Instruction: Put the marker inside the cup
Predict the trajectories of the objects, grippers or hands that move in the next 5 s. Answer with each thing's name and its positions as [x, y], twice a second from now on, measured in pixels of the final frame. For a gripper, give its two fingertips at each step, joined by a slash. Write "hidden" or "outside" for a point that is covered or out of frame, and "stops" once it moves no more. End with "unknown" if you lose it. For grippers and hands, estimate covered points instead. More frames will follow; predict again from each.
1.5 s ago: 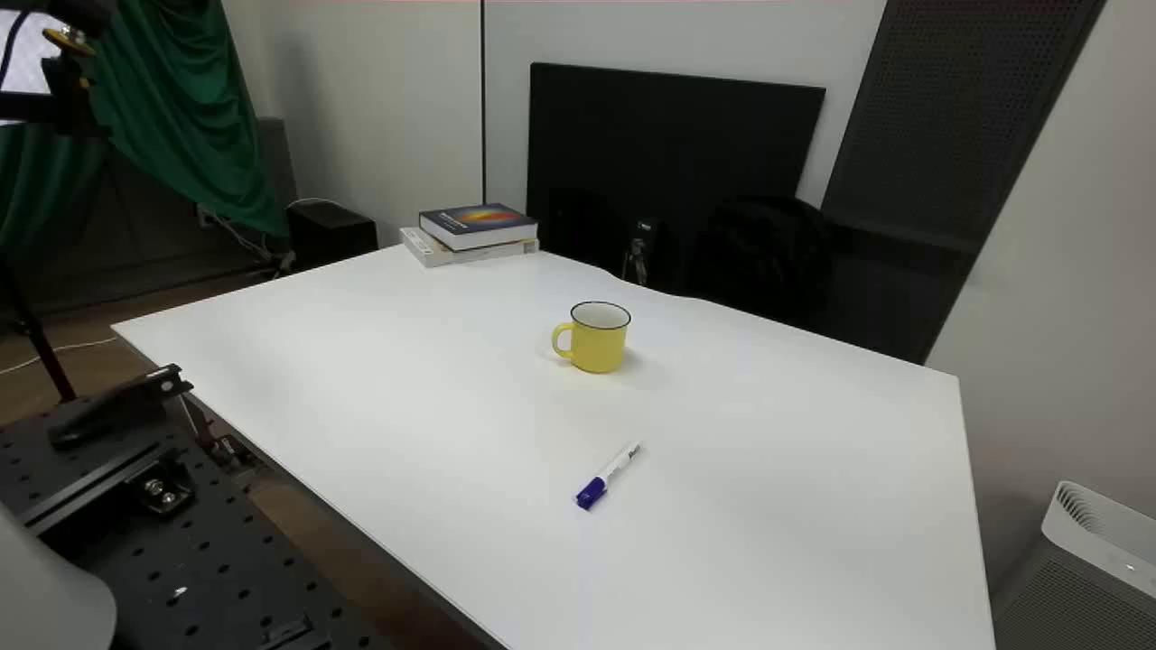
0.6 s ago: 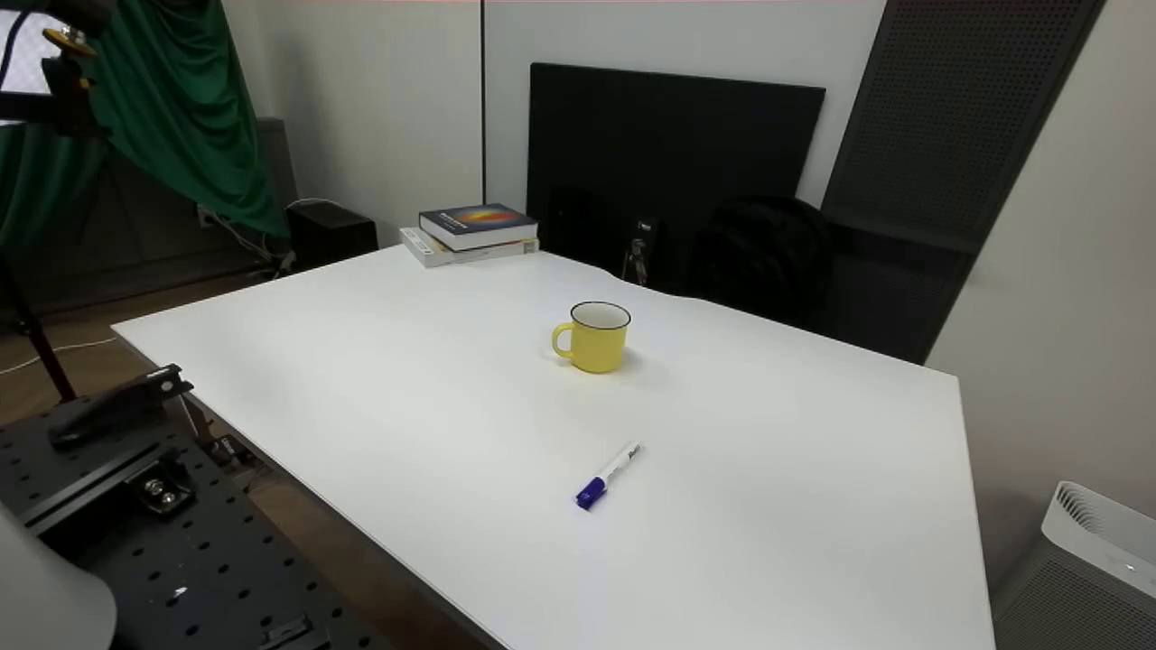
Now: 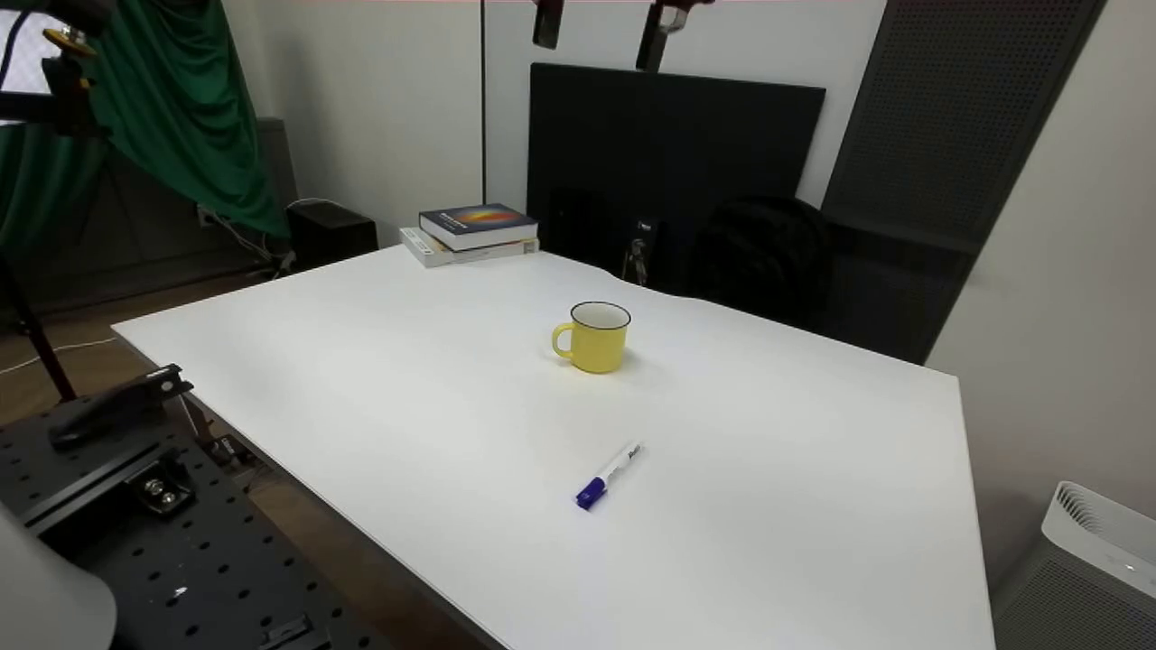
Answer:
gripper: [648, 66]/[553, 45] [697, 190]/[604, 158] [701, 278]/[613, 239] [701, 280]/[614, 240] [724, 285]/[637, 251] [736, 323]/[658, 285] [742, 367]/[671, 327] [718, 404]/[653, 365] [700, 419]/[644, 379] [686, 436]/[633, 396] [675, 452]/[621, 413]

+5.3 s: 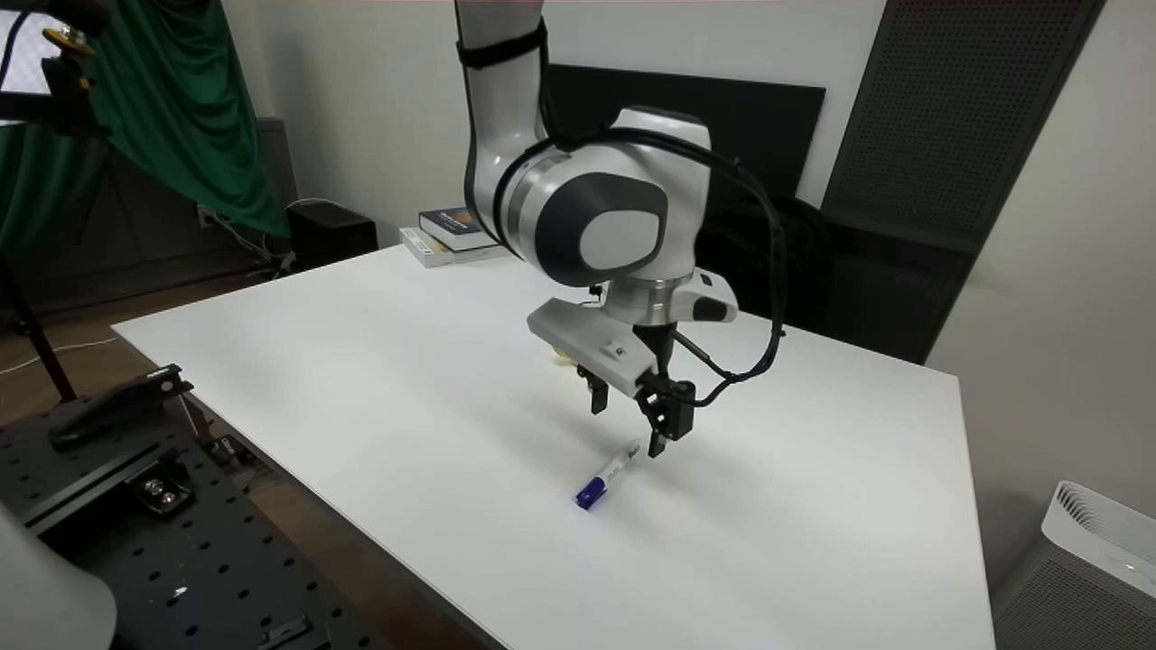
white marker with blue cap: [609, 475] [609, 475] [609, 475] [609, 475] [609, 475] [609, 475] [609, 475] [609, 475] [615, 483] [636, 468] [659, 451]
gripper: [659, 449]/[605, 412] [674, 457]/[618, 420] [680, 462]/[624, 423] [679, 462]/[622, 424] [676, 462]/[619, 425] [672, 461]/[616, 425] [671, 472]/[615, 434] [671, 481]/[620, 446] [667, 480]/[644, 463] [683, 484]/[673, 476] [709, 447]/[698, 440]

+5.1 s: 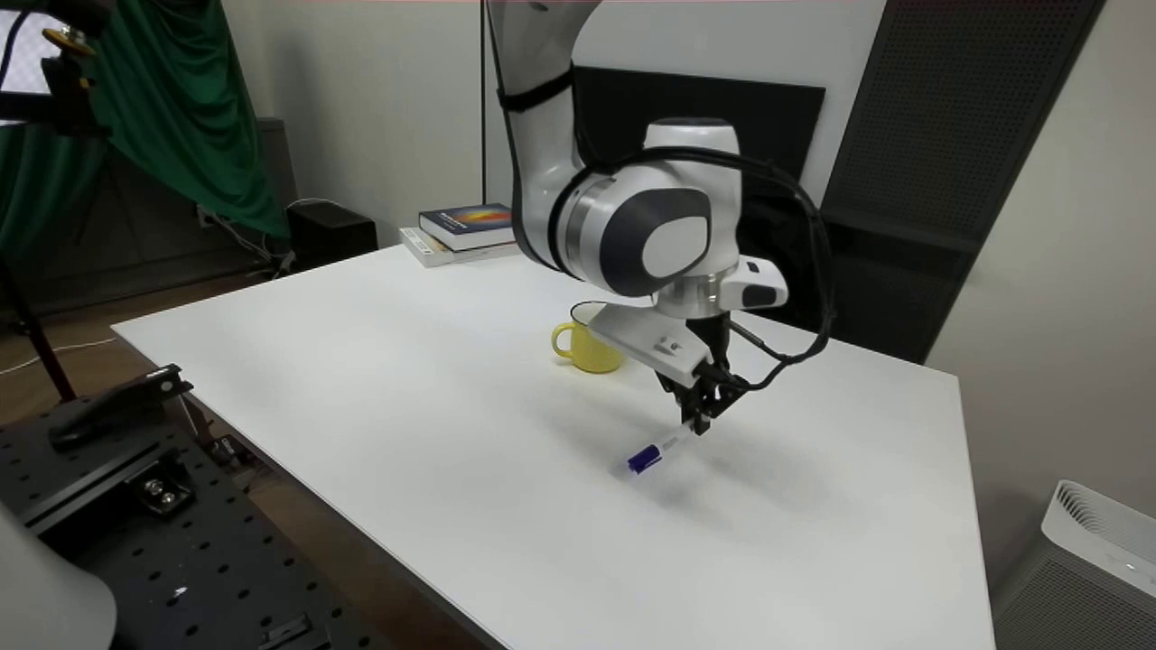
white marker with blue cap: [665, 446] [663, 373] [669, 337] [658, 277] [639, 214] [629, 210] [625, 248] [626, 262] [626, 276] [618, 287] [611, 298]
gripper: [705, 428]/[695, 422] [698, 354]/[687, 350] [704, 316]/[694, 313] [693, 259]/[683, 256] [670, 177]/[661, 173] [661, 180]/[652, 176] [659, 229]/[651, 225] [662, 239]/[655, 234] [660, 255]/[652, 250] [643, 266]/[636, 262] [638, 273]/[631, 269]

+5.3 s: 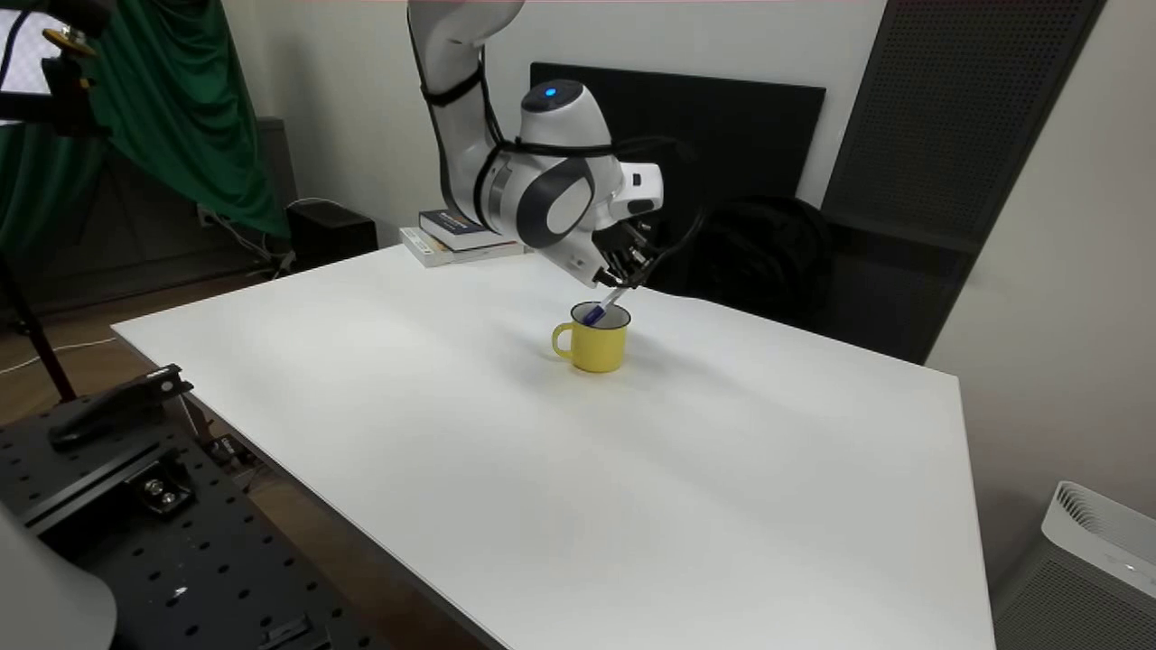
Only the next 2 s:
white marker with blue cap: [607, 303] [610, 312] [597, 325] stops
gripper: [637, 283]/[631, 278] [639, 294]/[631, 289] [639, 320]/[613, 303] [650, 321]/[613, 297] [643, 311]/[603, 288]

